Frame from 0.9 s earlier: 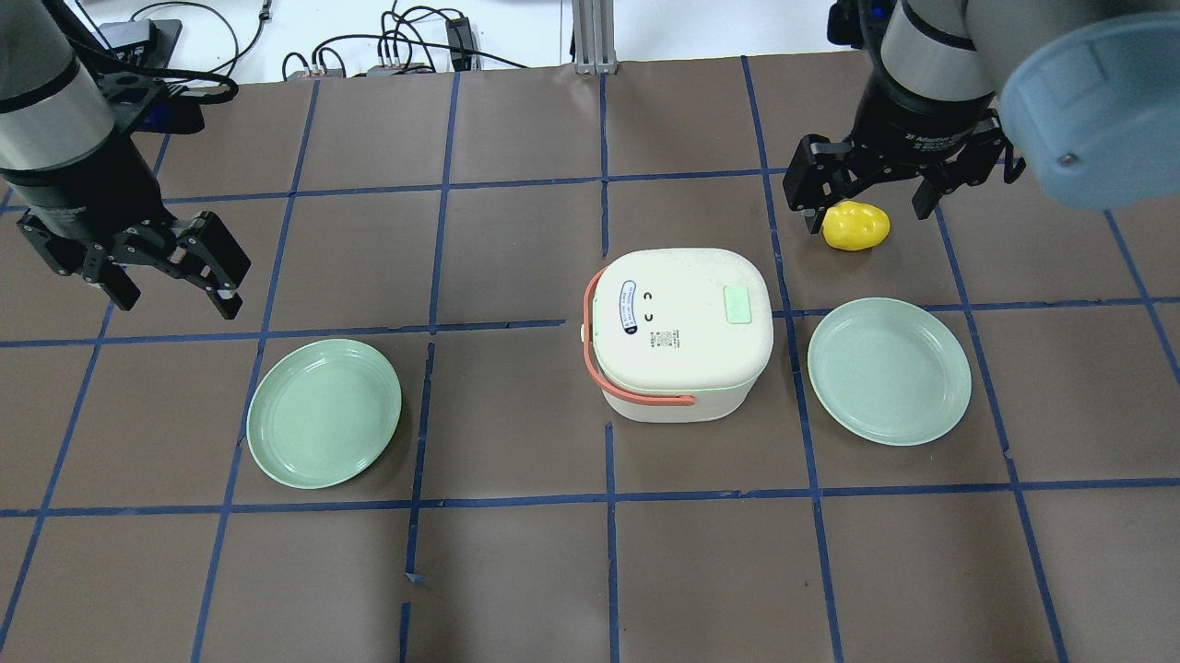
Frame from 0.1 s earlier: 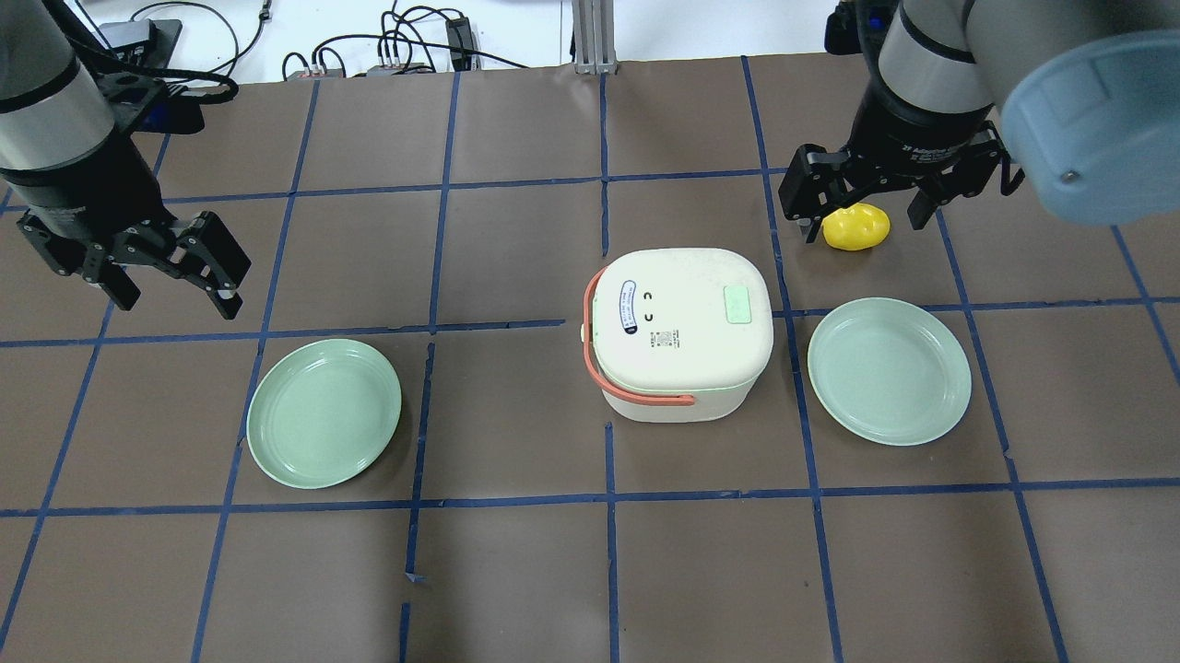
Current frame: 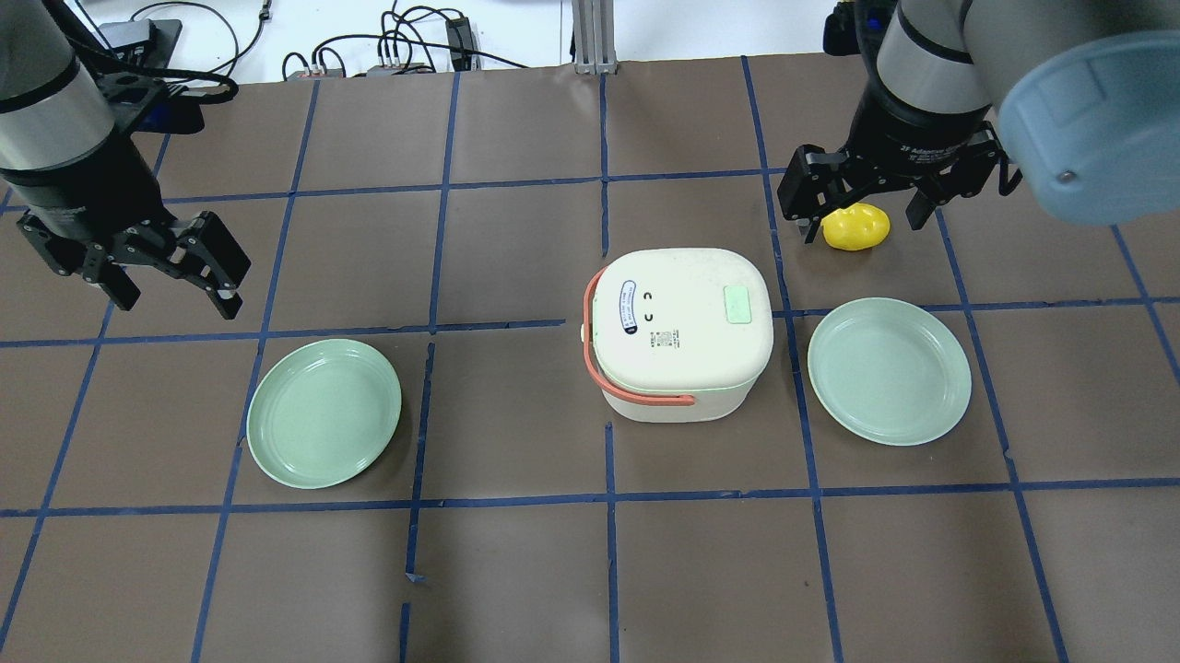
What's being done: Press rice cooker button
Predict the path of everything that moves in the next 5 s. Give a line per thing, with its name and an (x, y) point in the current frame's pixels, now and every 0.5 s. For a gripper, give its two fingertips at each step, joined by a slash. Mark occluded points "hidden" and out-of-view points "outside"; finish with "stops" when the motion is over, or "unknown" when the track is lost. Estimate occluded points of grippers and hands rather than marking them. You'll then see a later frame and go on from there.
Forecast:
white rice cooker lid: (682, 319) (682, 319) (682, 319) (682, 319) (682, 319) (682, 319) (682, 319) (683, 319) (684, 320) (683, 305) (608, 276)
robot's right gripper: (808, 234)/(907, 223) (805, 232)/(904, 221) (792, 232)/(890, 224) (727, 226)/(818, 233) (728, 269)/(785, 273) (751, 289)/(753, 289) (735, 301)/(737, 301) (735, 306)/(736, 306) (731, 308)/(732, 308) (729, 261)/(743, 263) (782, 171)/(855, 170)

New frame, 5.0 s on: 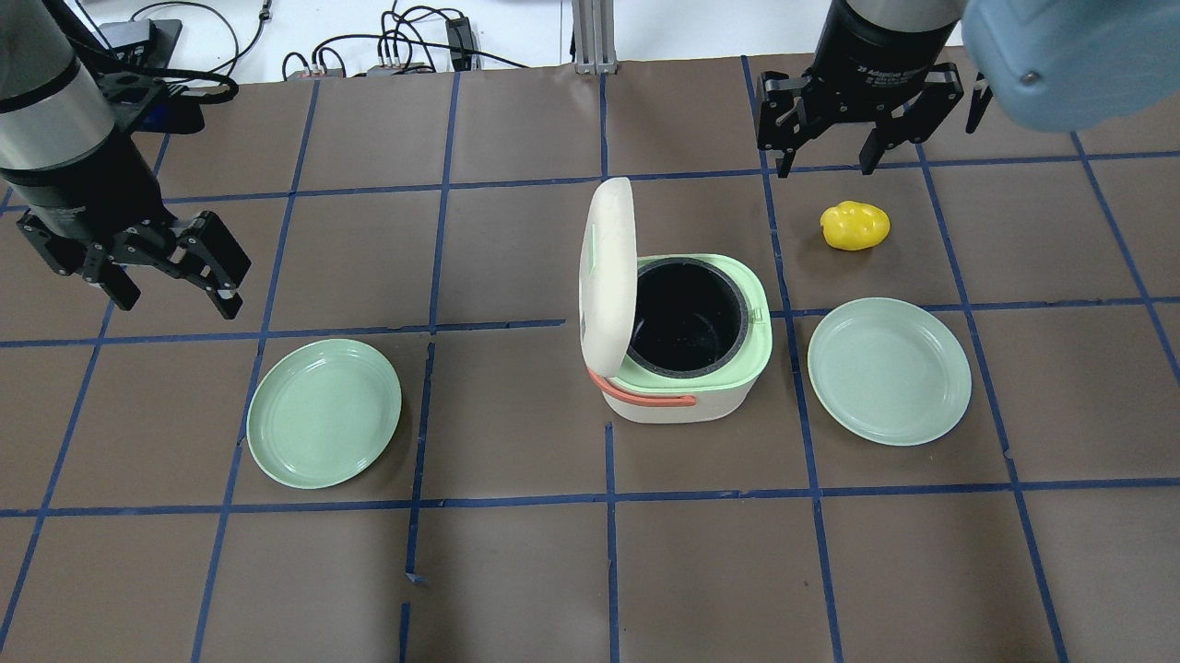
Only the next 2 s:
robot's right gripper: (782, 171)/(855, 170) (791, 176)/(866, 175) (784, 193)/(861, 188) (772, 207)/(868, 200) (775, 209)/(870, 202)

